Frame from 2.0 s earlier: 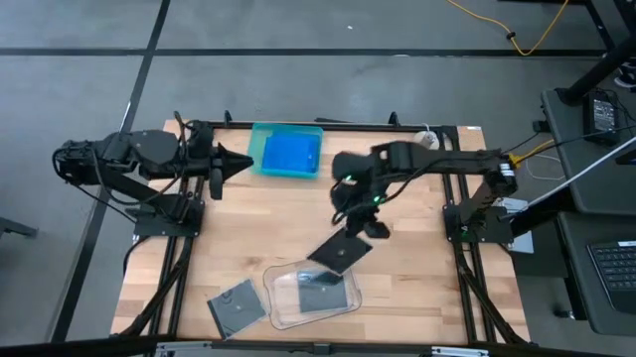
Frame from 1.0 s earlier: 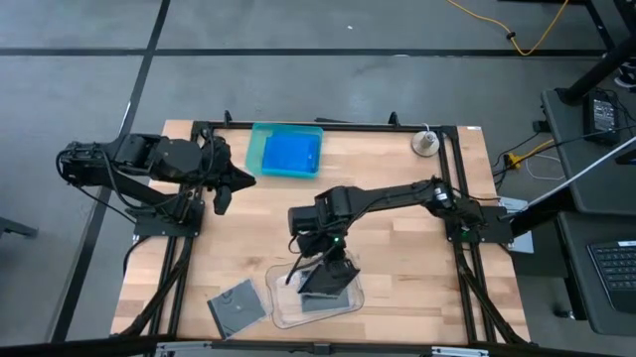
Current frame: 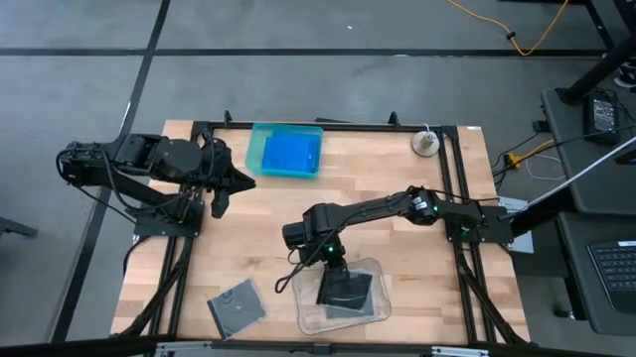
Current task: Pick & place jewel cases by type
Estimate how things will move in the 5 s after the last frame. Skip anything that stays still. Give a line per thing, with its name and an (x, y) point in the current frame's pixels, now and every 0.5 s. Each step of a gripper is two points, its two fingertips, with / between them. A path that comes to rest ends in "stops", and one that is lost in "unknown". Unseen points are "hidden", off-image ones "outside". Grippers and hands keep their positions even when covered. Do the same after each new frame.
black jewel case: (237, 308) (237, 308) (237, 308) (237, 308) (237, 308) (243, 305) (269, 264) (280, 249) (291, 233) (302, 218) (303, 218)
robot's left gripper: (255, 183)/(256, 186) (255, 183)/(256, 186) (250, 215)/(250, 218) (249, 279)/(249, 280) (248, 307)/(248, 309) (253, 296)/(253, 296) (277, 257)/(277, 257) (292, 219)/(292, 219) (308, 217)/(308, 217) (314, 194)/(314, 194) (299, 212)/(299, 212)
robot's right gripper: (339, 273)/(338, 269) (340, 275)/(338, 268) (333, 225)/(333, 216) (351, 201)/(352, 192) (372, 196)/(374, 188) (374, 192)/(375, 183) (375, 190)/(375, 181) (369, 177)/(371, 169) (352, 185)/(354, 179) (351, 188)/(352, 183) (351, 187)/(351, 187)

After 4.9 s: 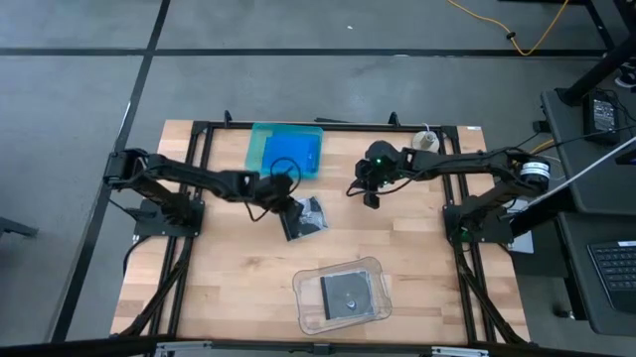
black jewel case: (303, 218) (303, 218) (303, 218) (304, 218) (307, 217) (317, 214) (317, 208) (320, 209) (321, 211) (321, 211) (314, 199)
robot's left gripper: (299, 208)/(299, 208) (295, 220)/(299, 220) (277, 224)/(286, 223) (276, 222)/(286, 222) (283, 216)/(292, 215) (296, 211)/(304, 209) (299, 200)/(307, 200) (308, 200)/(316, 201) (312, 203)/(319, 203) (315, 202)/(317, 202) (311, 193)/(311, 193)
robot's right gripper: (352, 185)/(352, 185) (346, 195)/(346, 195) (337, 196)/(337, 196) (338, 203)/(338, 203) (338, 205)/(338, 205) (338, 207)/(338, 207) (338, 207)/(338, 207) (337, 207)/(337, 207) (337, 207)/(337, 207) (338, 204)/(338, 204) (345, 195)/(345, 195)

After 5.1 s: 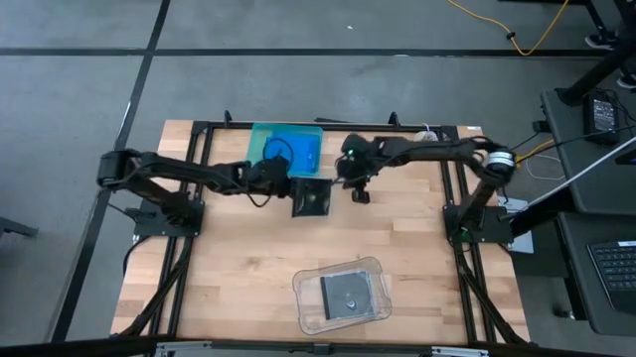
black jewel case: (312, 196) (294, 160) (292, 148) (290, 137) (287, 125) (283, 124) (278, 123) (278, 131) (289, 133) (289, 144) (287, 136)
robot's left gripper: (307, 189)/(308, 189) (287, 154)/(287, 154) (274, 130)/(274, 130) (275, 121)/(276, 121) (276, 119)/(276, 119) (265, 109)/(265, 110) (265, 121)/(265, 122) (268, 136)/(268, 136) (281, 147)/(281, 147) (280, 161)/(280, 161) (278, 140)/(278, 141)
robot's right gripper: (344, 188)/(344, 188) (364, 143)/(364, 143) (398, 131)/(398, 131) (397, 133)/(397, 133) (397, 133)/(397, 133) (397, 134)/(397, 133) (396, 138)/(396, 138) stops

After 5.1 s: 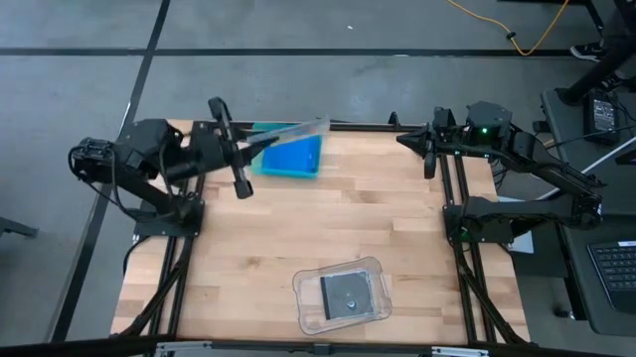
black jewel case: (286, 134) (295, 133) (315, 171) (325, 216) (334, 261) (343, 297) (349, 293) (355, 290) (354, 298) (346, 297) (338, 294)
robot's left gripper: (278, 135)/(278, 136) (280, 127)/(280, 128) (298, 161)/(298, 161) (338, 258)/(338, 258) (326, 298)/(327, 298) (336, 280)/(337, 280) (346, 276)/(347, 276) (350, 278)/(355, 279) (344, 291)/(351, 293) (325, 296)/(333, 298) (326, 281)/(333, 284)
robot's right gripper: (396, 139)/(396, 139) (398, 146)/(398, 145) (399, 147)/(399, 147) (398, 159)/(398, 159) (398, 160)/(398, 160) (400, 163)/(400, 163) (401, 164)/(400, 164) (401, 164)/(401, 164) (401, 165)/(401, 165) (403, 167)/(403, 167) (406, 169)/(406, 169)

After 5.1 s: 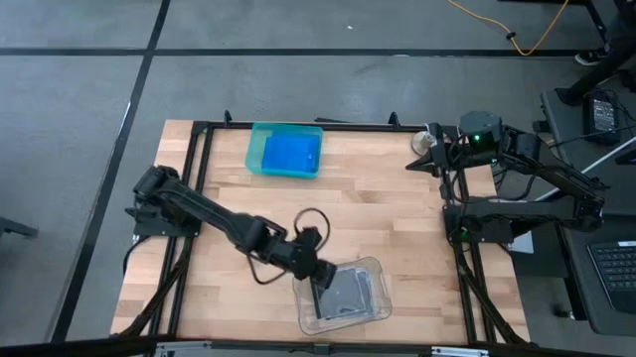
robot's left gripper: (324, 275)/(332, 278) (294, 199)/(294, 201) (294, 175)/(294, 175) (257, 193)/(257, 193) (250, 190)/(250, 190) (254, 203)/(254, 203) stops
robot's right gripper: (406, 169)/(406, 169) (431, 147)/(432, 147) (442, 149)/(442, 149) (441, 154)/(441, 154) (440, 156)/(440, 156) (440, 157)/(440, 157) (417, 189)/(417, 189) (419, 217)/(419, 217) (403, 225)/(402, 225) (403, 230)/(403, 229) (403, 230)/(403, 229)

